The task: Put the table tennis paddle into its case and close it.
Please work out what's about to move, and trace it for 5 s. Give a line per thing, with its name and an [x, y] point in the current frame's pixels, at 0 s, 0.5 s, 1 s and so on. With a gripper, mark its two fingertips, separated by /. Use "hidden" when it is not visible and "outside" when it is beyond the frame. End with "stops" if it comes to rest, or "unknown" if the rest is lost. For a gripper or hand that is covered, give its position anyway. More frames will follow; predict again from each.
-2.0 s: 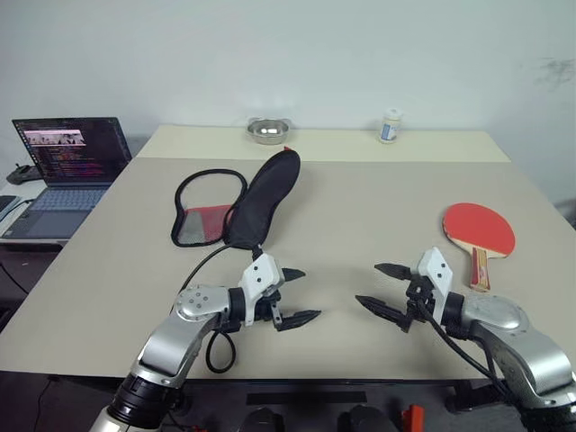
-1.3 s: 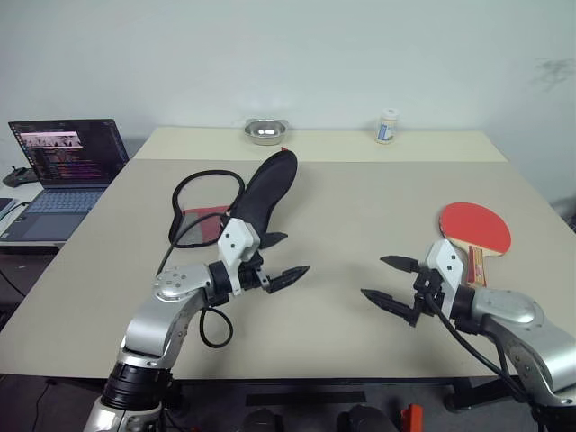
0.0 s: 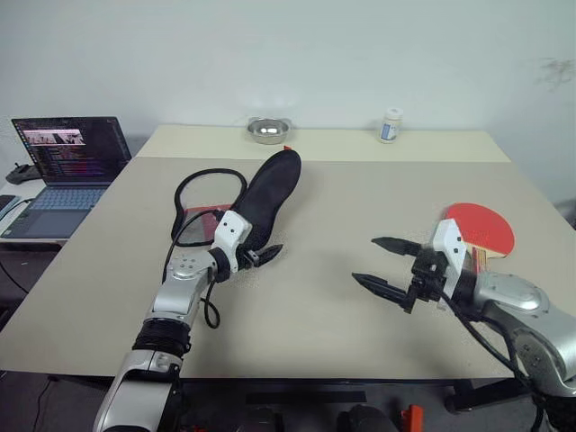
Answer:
red and black paddle case: [239, 202] [245, 204] [267, 204] [280, 226] [272, 229] [271, 233] [272, 233] [270, 233] [269, 228] [316, 212] [333, 222]
left gripper: [264, 230]/[284, 245] [268, 239]/[273, 243] [300, 239]/[304, 243] [372, 267]/[375, 273] [369, 249]/[373, 261] [307, 228]/[312, 253] [274, 224]/[285, 255] [270, 225]/[282, 256] [276, 226]/[287, 258] [283, 228]/[293, 260] [288, 229]/[298, 261]
right gripper: [371, 240]/[351, 274] [372, 220]/[353, 263] [375, 223]/[357, 264] [382, 225]/[364, 266] [384, 227]/[364, 267] [379, 213]/[356, 244] [351, 213]/[327, 230] [326, 224]/[310, 232] [313, 214]/[305, 213] [364, 210]/[361, 207] [387, 226]/[382, 224]

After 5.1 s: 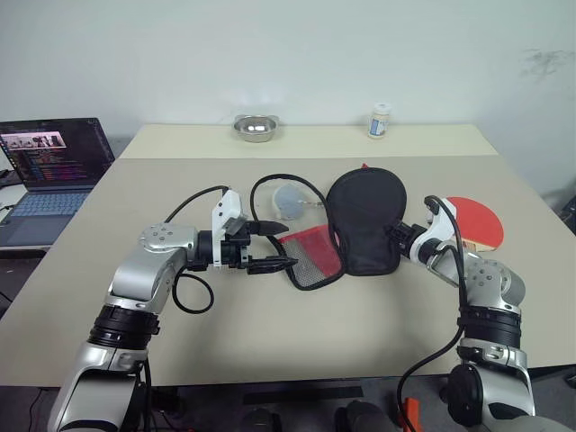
red and black paddle case: [334, 225] [358, 225] stops
red table tennis paddle: [469, 230] [469, 230] [469, 230] [471, 231] [469, 229] [469, 228] [456, 181] [394, 208] [388, 218] stops
blue plush zipper charm: [289, 202] [307, 198] [307, 198] [310, 198] [307, 198] [307, 198] [304, 197] [305, 197] stops
left gripper: [289, 229]/[299, 261] [292, 223]/[301, 256] [298, 221]/[307, 255] [309, 222]/[317, 260] [316, 220]/[324, 257] [316, 219]/[324, 256] [308, 218]/[316, 254] [307, 218]/[315, 254] [307, 218]/[315, 254] [307, 218]/[315, 254] [270, 221]/[283, 251]
right gripper: [389, 230]/[384, 228] [405, 237]/[400, 234] [400, 237]/[395, 233] [473, 236]/[447, 243] [477, 244]/[457, 247] [474, 245]/[462, 247] [460, 210]/[449, 212] [402, 235]/[391, 236] [393, 240]/[383, 241] [397, 233]/[377, 234] [417, 214]/[383, 231]

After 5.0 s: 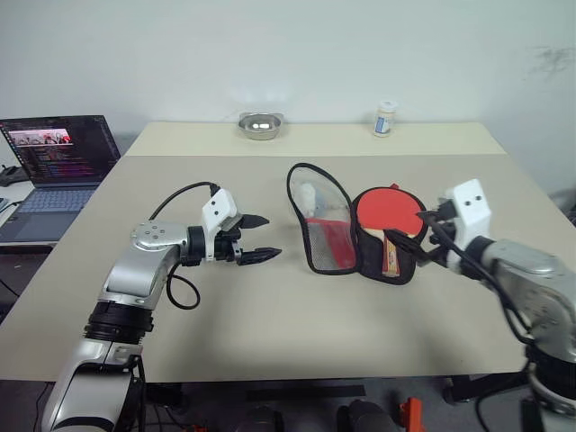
red and black paddle case: [358, 229] [365, 228] [393, 226] [390, 233] [393, 234] [383, 232] [364, 250] [342, 273] [326, 293] [329, 301] [331, 302]
red table tennis paddle: [390, 221] [391, 222] [395, 224] [390, 223] [394, 224] [383, 222] [365, 240] [342, 262] [325, 281] [328, 288] [329, 289]
blue plush zipper charm: [310, 198] [311, 199] [315, 201] [312, 199] [315, 200] [305, 202] [296, 207] [285, 214] [275, 221] [275, 229] [277, 229]
left gripper: [270, 221]/[283, 251] [299, 221]/[301, 224] [376, 185]/[379, 188] [341, 222]/[343, 225] [324, 229]/[326, 233] [322, 230]/[324, 234] [309, 248]/[310, 251] [297, 267]/[298, 270] [288, 282]/[288, 285] stops
right gripper: [417, 214]/[383, 231] [426, 232]/[403, 269] [444, 232]/[419, 264] [445, 225]/[413, 239] [436, 243]/[405, 245] [397, 247]/[391, 244] [380, 266]/[375, 262] [361, 289]/[357, 286] [347, 310]/[342, 306] [349, 320]/[345, 317] [355, 320]/[350, 328]

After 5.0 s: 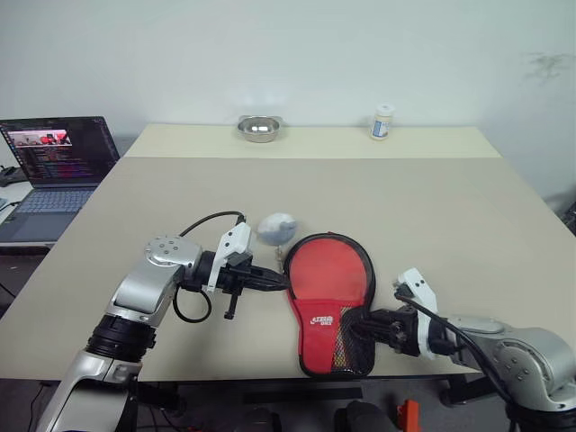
blue plush zipper charm: [277, 229] [278, 229] [279, 229] [279, 227] [285, 222] [290, 218] [314, 212] [355, 218] [395, 225] stops
left gripper: [291, 282]/[291, 285] [286, 252]/[293, 265] [280, 215]/[295, 239] [277, 201]/[294, 224] [283, 205]/[297, 222] [288, 209]/[299, 220] [315, 206]/[322, 211] [353, 215]/[359, 222] [392, 224]/[396, 232] [384, 211]/[396, 226] [348, 190]/[366, 208]
right gripper: [355, 320]/[350, 328] [364, 294]/[340, 315] [339, 272]/[318, 295] [329, 263]/[307, 288] [330, 264]/[309, 290] [331, 265]/[310, 293] [332, 268]/[312, 296] [329, 274]/[309, 302] [326, 280]/[307, 308] [326, 278]/[306, 306] [347, 266]/[325, 296]

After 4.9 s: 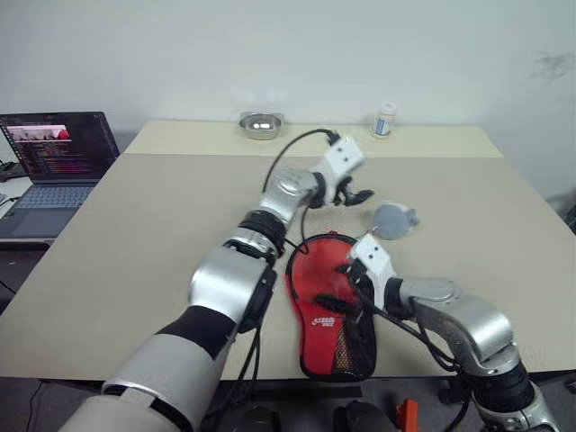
red and black paddle case: [332, 303] [334, 304] [333, 302] [333, 302] [333, 302] [337, 306] [344, 311] [350, 313] [357, 318] [353, 315] [350, 313]
red table tennis paddle: [330, 290] [333, 291] [331, 290] [331, 290] [331, 290] [335, 293] [341, 298] [348, 301] [356, 304] [352, 301] [348, 299]
blue plush zipper charm: [393, 220] [395, 221] [392, 221] [389, 222] [385, 221] [392, 245] [421, 316] [434, 404] [432, 417] [402, 411] [364, 412]
left gripper: [352, 178]/[374, 193] [330, 237]/[333, 267] [343, 258]/[348, 286] [343, 259]/[348, 288] [347, 262]/[352, 294] [351, 268]/[356, 298] [357, 273]/[363, 301] [364, 274]/[369, 304] [371, 278]/[377, 309] [360, 270]/[367, 301] [334, 249]/[344, 280]
right gripper: [335, 269]/[312, 299] [398, 252]/[374, 283] [419, 208]/[389, 227] [402, 211]/[382, 230] [389, 216]/[383, 226] [398, 243]/[393, 251] [433, 314]/[429, 321] [449, 413]/[445, 423] [452, 417]/[448, 428] [429, 315]/[417, 330] [402, 231]/[384, 249]

